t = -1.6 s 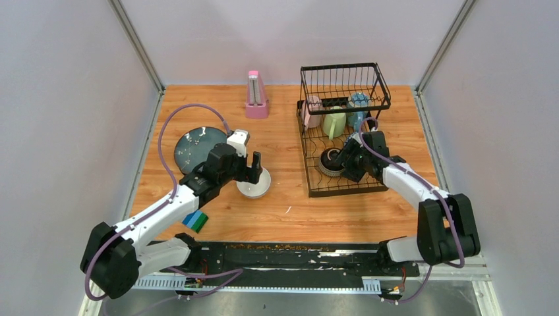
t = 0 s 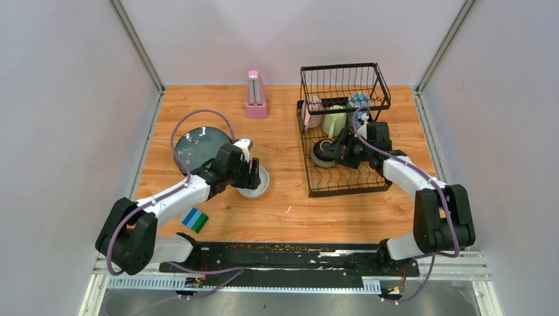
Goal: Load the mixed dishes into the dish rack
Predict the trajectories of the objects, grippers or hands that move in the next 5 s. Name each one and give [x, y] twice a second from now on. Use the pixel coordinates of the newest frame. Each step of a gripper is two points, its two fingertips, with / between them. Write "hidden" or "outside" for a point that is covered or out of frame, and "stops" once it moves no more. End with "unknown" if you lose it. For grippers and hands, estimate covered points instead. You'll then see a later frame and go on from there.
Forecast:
white bowl: [253, 182] [254, 182] [254, 182] [254, 182] [254, 183] [260, 178] [267, 172] [275, 166] stops
robot's left gripper: [244, 178]/[260, 181] [230, 166]/[253, 169] [231, 179]/[247, 179] [239, 181]/[243, 181] [241, 182]/[241, 182] [242, 183]/[242, 183] [259, 167]/[259, 167] [267, 160]/[267, 160] stops
robot's right gripper: [322, 153]/[334, 160] [321, 156]/[333, 163] [319, 157]/[332, 165] [319, 158]/[331, 167] [318, 158]/[331, 167] [317, 157]/[330, 167] [313, 156]/[323, 163] [297, 165]/[304, 168] [287, 164]/[294, 168] [283, 163]/[289, 167] [283, 162]/[288, 167]

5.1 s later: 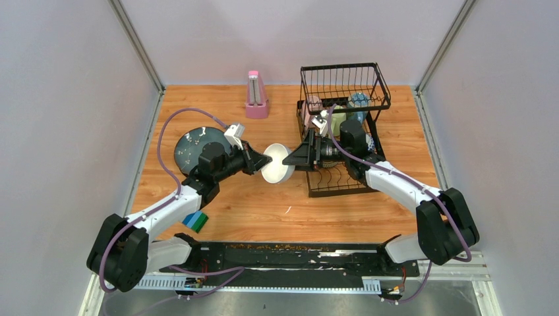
white bowl: [278, 163] [278, 164] [278, 164] [280, 165] [287, 165] [305, 163] [334, 163] [354, 165] [358, 169] [363, 173] [363, 173]
robot's left gripper: [270, 157]/[270, 157] [270, 158]/[270, 158] [270, 158]/[271, 159] [270, 159]/[272, 159] [264, 157]/[275, 159] [251, 154]/[269, 155] [247, 155]/[266, 156] stops
robot's right gripper: [283, 162]/[288, 167] [283, 162]/[289, 167] [283, 161]/[290, 166] [284, 161]/[291, 167] [288, 163]/[297, 168] [302, 158]/[316, 161] [329, 156]/[349, 158] [345, 163]/[367, 163] [353, 168]/[375, 166] [351, 171]/[373, 167] [349, 173]/[370, 167]

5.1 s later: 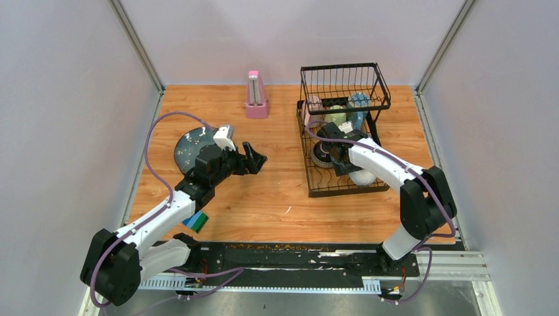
white bowl: [362, 173] [361, 174] [360, 176] [359, 176] [358, 174] [357, 174] [356, 174] [354, 174] [353, 174] [352, 174] [346, 178]
robot's left gripper: [246, 156]/[265, 156] [246, 156]/[265, 156] [246, 156]/[265, 157] [246, 157]/[265, 157] [247, 158]/[266, 158] [250, 158]/[268, 159] [251, 158]/[269, 160] [251, 158]/[269, 160] [249, 158]/[268, 158] [223, 155]/[245, 151] [204, 162]/[228, 156]
robot's right gripper: [349, 173]/[369, 167] [345, 177]/[366, 168] [340, 180]/[363, 171] [330, 164]/[356, 163] [351, 160]/[374, 171] [346, 159]/[367, 170] [348, 160]/[370, 170] [340, 162]/[361, 170] [320, 165]/[341, 169] [290, 191]/[311, 189] [279, 201]/[299, 194]

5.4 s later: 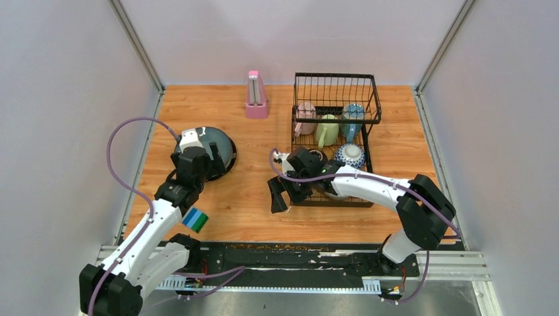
dark patterned bowl: [315, 162] [309, 171] [308, 174] stops
black wire dish rack: [335, 141] [330, 150] stops
pink mug: [305, 118] [300, 126] stops
robot's left gripper: [194, 165]/[218, 158] [184, 170]/[206, 159] [174, 173]/[193, 158] [168, 171]/[184, 154] [167, 169]/[182, 152] [165, 158]/[181, 144] [170, 158]/[184, 146] [176, 157]/[188, 147] [180, 155]/[189, 149] stops
robot's right gripper: [272, 213]/[289, 202] [268, 228]/[284, 215] [251, 190]/[270, 176] [215, 151]/[235, 137] [217, 138]/[234, 130] [222, 147]/[238, 140] [222, 147]/[237, 141] [221, 144]/[235, 139] [221, 144]/[233, 140] [225, 144]/[234, 142] [228, 146]/[235, 144]

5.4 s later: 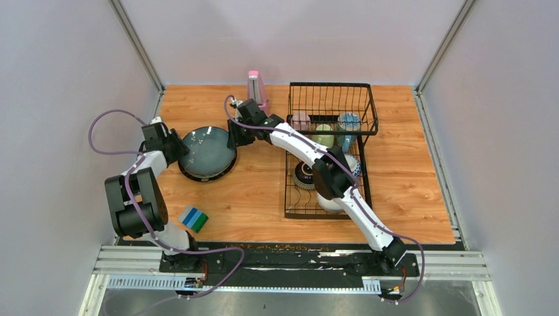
grey-blue speckled plate: [208, 152] [208, 152] [209, 153] [208, 152] [207, 152] [209, 151] [213, 150] [215, 149] [215, 148] [219, 146] [221, 146]
robot's left gripper: [183, 154]/[190, 149] [185, 153]/[191, 149] [184, 158]/[194, 151] [183, 160]/[193, 153] [181, 159]/[193, 151] [184, 156]/[194, 151] [191, 156]/[200, 150] [191, 154]/[199, 149] [192, 152]/[199, 148] [197, 152]/[203, 148] [198, 152]/[204, 148]
robot's right gripper: [229, 146]/[235, 145] [230, 146]/[237, 144] [229, 146]/[236, 145] [230, 146]/[235, 145] [229, 143]/[232, 142] [233, 144]/[236, 143] [235, 142]/[240, 141] [231, 143]/[241, 142] [228, 142]/[242, 142] [231, 145]/[247, 143] [234, 143]/[255, 138]

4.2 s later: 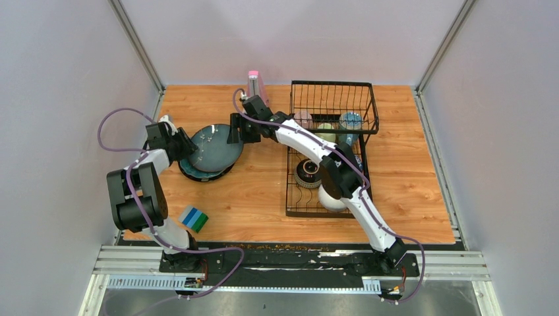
robot's right gripper: [229, 142]/[242, 142] [231, 145]/[250, 142] [240, 148]/[261, 142] [252, 170]/[272, 160] [260, 177]/[280, 164] [262, 175]/[282, 163] [265, 177]/[285, 165] [237, 143]/[258, 134] [237, 137]/[257, 133] [233, 141]/[249, 139] [237, 141]/[246, 140]

